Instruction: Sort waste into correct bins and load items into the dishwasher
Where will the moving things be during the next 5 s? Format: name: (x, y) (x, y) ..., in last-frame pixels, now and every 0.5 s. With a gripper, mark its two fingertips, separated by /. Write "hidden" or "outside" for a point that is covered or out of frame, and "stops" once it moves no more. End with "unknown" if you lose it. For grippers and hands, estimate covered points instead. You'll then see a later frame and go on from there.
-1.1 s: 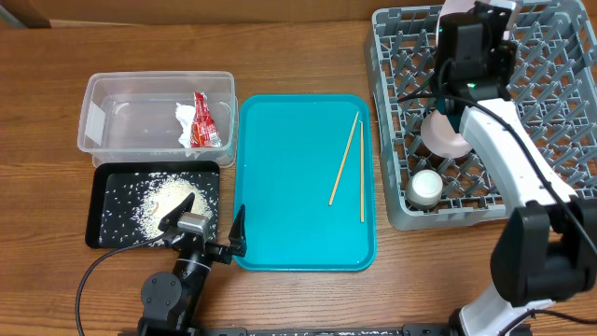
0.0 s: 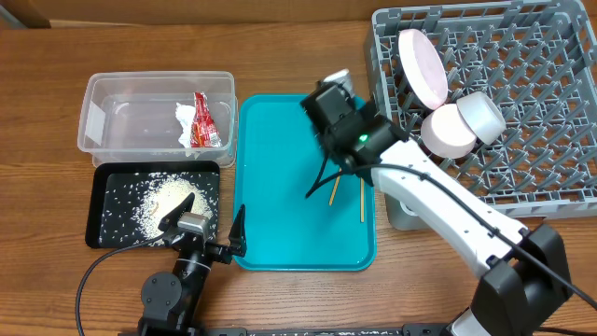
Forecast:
wooden chopstick: (344, 159) (344, 160) (343, 160) (368, 79) (401, 122) (403, 126) (403, 126) (403, 126) (403, 126) hidden hidden
wooden chopstick: (362, 172) (362, 172) (362, 172) (362, 172) (362, 172) (362, 172) (362, 158) (362, 139) (384, 116) hidden hidden
robot's right gripper: (328, 135)/(360, 124) (334, 176)/(352, 178) (342, 188)/(343, 188) (372, 120)/(373, 120) (398, 139)/(417, 134) (339, 157)/(362, 150) (351, 183)/(364, 181) (357, 185)/(357, 185) (396, 117)/(397, 117) (391, 137)/(412, 131) (345, 148)/(398, 127)

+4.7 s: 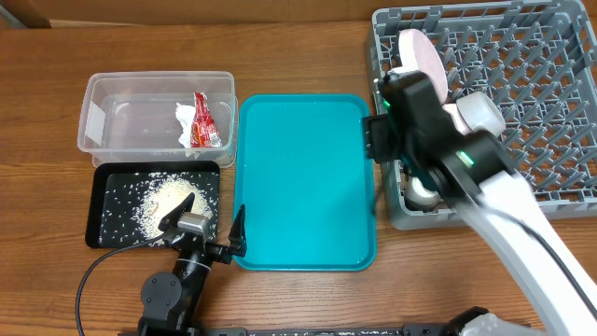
robot's right gripper: (370, 129)/(409, 121) (361, 161)/(415, 140) (471, 157)/(539, 155) (440, 176)/(493, 174) (422, 191)/(468, 183) stops

